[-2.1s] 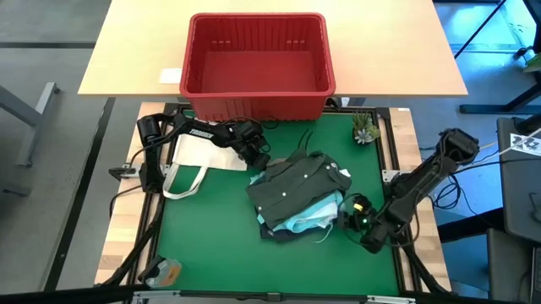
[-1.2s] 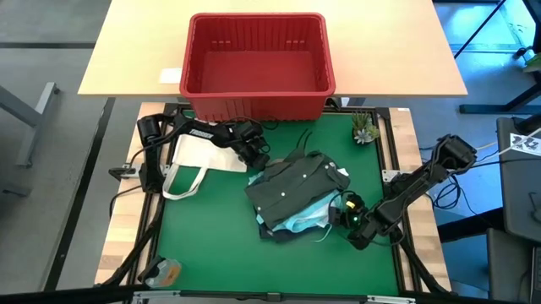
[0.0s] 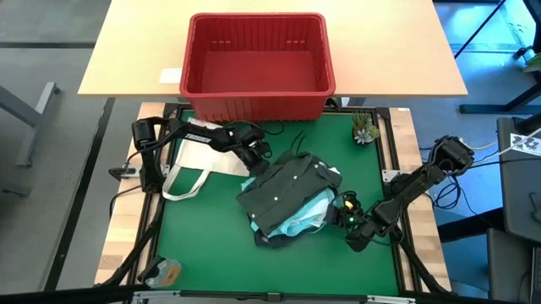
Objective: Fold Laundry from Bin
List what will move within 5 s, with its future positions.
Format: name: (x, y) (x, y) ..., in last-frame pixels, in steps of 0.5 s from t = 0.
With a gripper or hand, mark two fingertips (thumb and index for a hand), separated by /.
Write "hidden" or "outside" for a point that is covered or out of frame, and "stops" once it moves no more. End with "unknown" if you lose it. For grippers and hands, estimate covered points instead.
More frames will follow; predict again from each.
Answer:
stack of folded clothes: (289, 198) (288, 198) (287, 196) (287, 197) (287, 196) (287, 194) (286, 199) (284, 206) (282, 211) stops
left gripper: (270, 181)/(276, 175) (271, 181)/(278, 175) (271, 179)/(278, 173) (270, 182)/(277, 177) (270, 182)/(278, 177) (271, 180)/(279, 175) (267, 187)/(275, 183) (262, 197)/(271, 193) (257, 202)/(266, 199) (251, 195)/(257, 191) (238, 196)/(243, 193)
right gripper: (319, 215)/(325, 202) (310, 210)/(316, 197) (307, 209)/(313, 197) (307, 210)/(313, 198) (305, 209)/(311, 198) (304, 208)/(309, 197) (304, 210)/(309, 199) (306, 212)/(310, 201) stops

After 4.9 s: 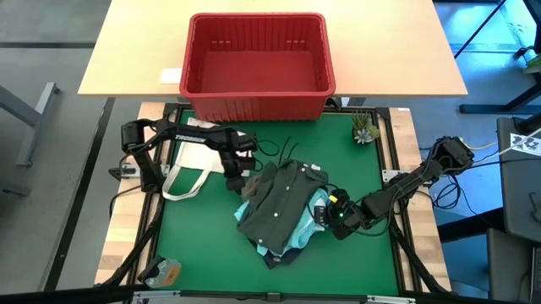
stack of folded clothes: (281, 211) (281, 211) (281, 211) (281, 211) (281, 211) (281, 212) (282, 214) (282, 216) (279, 216) (277, 208) (275, 200)
left gripper: (240, 197)/(245, 193) (230, 200)/(234, 198) (227, 203)/(231, 201) (234, 206)/(240, 202) (243, 208)/(252, 201) (251, 208)/(263, 199) (256, 211)/(270, 201) (257, 212)/(271, 202) (256, 208)/(269, 199) (257, 198)/(268, 190) (257, 188)/(266, 181)
right gripper: (307, 214)/(311, 203) (307, 214)/(311, 203) (307, 214)/(311, 203) (306, 214)/(311, 203) (306, 214)/(310, 203) (306, 214)/(310, 203) (306, 215)/(310, 205) (304, 216)/(309, 206) (301, 216)/(304, 206) (296, 209)/(299, 200) (291, 202)/(293, 194)

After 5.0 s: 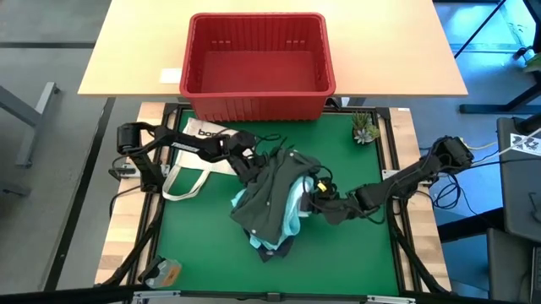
stack of folded clothes: (275, 200) (273, 181) (270, 162) (268, 137) (268, 108) (265, 89) (261, 75) (256, 61) (254, 56) stops
left gripper: (257, 188)/(266, 181) (254, 169)/(262, 162) (251, 150)/(258, 143) (248, 125)/(253, 118) (244, 100)/(249, 95) (242, 86)/(245, 81) (241, 78)/(243, 73) (239, 70)/(240, 65) stops
right gripper: (291, 202)/(293, 194) (286, 182)/(289, 175) (282, 162)/(284, 156) (282, 135)/(284, 129) (284, 108)/(287, 102) (281, 88)/(283, 83) (274, 73)/(276, 67) (267, 57)/(269, 52) stops
hand on the left: outside outside outside outside outside outside outside (213, 289)/(201, 277) (214, 283)/(202, 272) (214, 274)/(203, 263) (215, 264)/(204, 255)
hand on the right: outside outside outside outside outside outside outside (270, 266)/(282, 258) (272, 261)/(285, 254) (277, 252)/(289, 245) (281, 244)/(293, 237)

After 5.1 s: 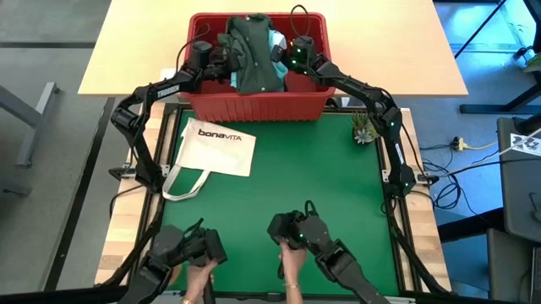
left gripper: (241, 68)/(242, 63) (242, 69)/(242, 64) (242, 71)/(242, 65) (242, 73)/(242, 63) (238, 71)/(237, 58) (233, 64)/(230, 51) (229, 57)/(226, 46) (245, 60)/(243, 54) (247, 71)/(247, 66) (245, 84)/(247, 79) (241, 76)/(242, 71)
right gripper: (265, 56)/(267, 51) (265, 59)/(266, 54) (264, 63)/(266, 57) (264, 66)/(266, 58) (264, 67)/(267, 56) (268, 66)/(271, 54) (272, 56)/(276, 46) (262, 55)/(263, 49) (258, 63)/(259, 58) (257, 72)/(258, 67) (258, 62)/(259, 57)
hand on the left: (216, 263)/(204, 253) (214, 260)/(202, 250) (213, 257)/(200, 247) (212, 255)/(198, 245) (210, 252)/(192, 243) (202, 246)/(183, 237) (198, 248)/(180, 238) (209, 263)/(197, 251) (211, 265)/(200, 254) (211, 263)/(198, 254) (203, 264)/(189, 256)
hand on the right: (282, 242)/(294, 236) (283, 241)/(295, 234) (284, 239)/(295, 233) (283, 238)/(297, 232) (280, 236)/(299, 231) (284, 233)/(303, 228) (289, 228)/(307, 224) (274, 241)/(291, 233) stops

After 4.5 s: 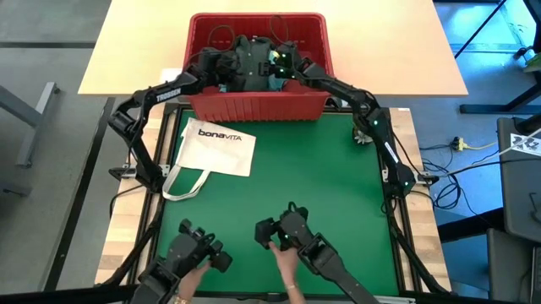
left gripper: (245, 84)/(247, 79) (241, 76)/(242, 71) (238, 69)/(239, 65) (240, 70)/(241, 66) (244, 75)/(244, 72) (247, 79)/(247, 77) (244, 75)/(244, 72) (233, 73)/(233, 70) (203, 96)/(203, 94) (206, 123)/(206, 120) (209, 145)/(209, 143)
right gripper: (257, 72)/(258, 67) (258, 62)/(259, 57) (257, 57)/(257, 53) (255, 64)/(256, 60) (259, 70)/(260, 66) (265, 74)/(265, 70) (269, 63)/(269, 59) (269, 52)/(269, 48) (280, 76)/(280, 74) (301, 112)/(301, 109) (322, 143)/(322, 140)
hand on the left: (211, 263)/(198, 254) (203, 264)/(189, 256) (194, 278)/(180, 269) outside outside outside outside outside outside outside outside
hand on the right: (270, 242)/(287, 234) (271, 240)/(288, 232) (270, 239)/(286, 231) (273, 240)/(286, 231) (282, 237)/(293, 229) (293, 234)/(301, 227) (295, 239)/(306, 232) (292, 247)/(307, 239) outside outside outside

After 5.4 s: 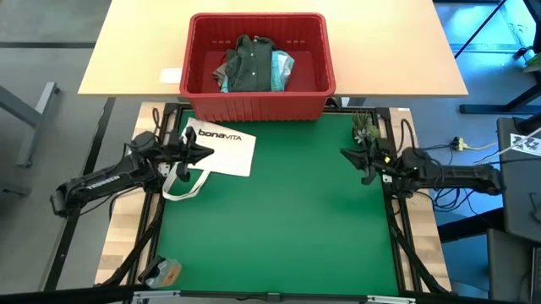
left gripper: (215, 152)/(215, 149) (216, 151)/(216, 149) (216, 153)/(216, 152) (217, 155)/(217, 154) (212, 160)/(212, 158) (204, 168)/(204, 165) stops

